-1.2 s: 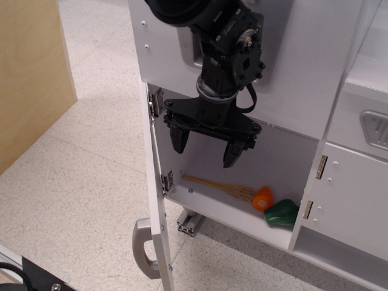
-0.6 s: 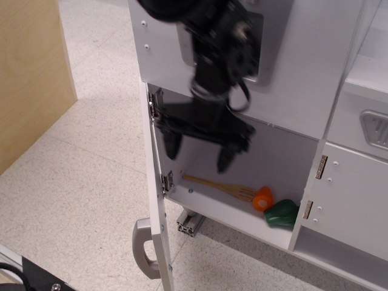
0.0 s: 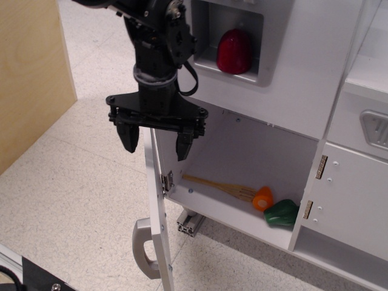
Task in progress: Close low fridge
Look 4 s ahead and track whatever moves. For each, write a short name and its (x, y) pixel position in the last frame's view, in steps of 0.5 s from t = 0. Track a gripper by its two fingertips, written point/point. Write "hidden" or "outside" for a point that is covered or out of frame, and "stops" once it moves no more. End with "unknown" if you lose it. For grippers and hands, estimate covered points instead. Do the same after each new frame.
white fridge door with handle: (157, 203) (162, 203) (184, 200) (196, 196) (199, 195) (206, 191) (213, 187) (222, 176) (228, 170)
black robot gripper: (131, 152)/(181, 161) (142, 173)/(191, 178) (163, 172)/(213, 174) (160, 161)/(212, 164) (143, 168)/(194, 174) (155, 183)/(202, 188) (167, 198)/(210, 203) (183, 187)/(225, 189) (193, 180)/(234, 181)

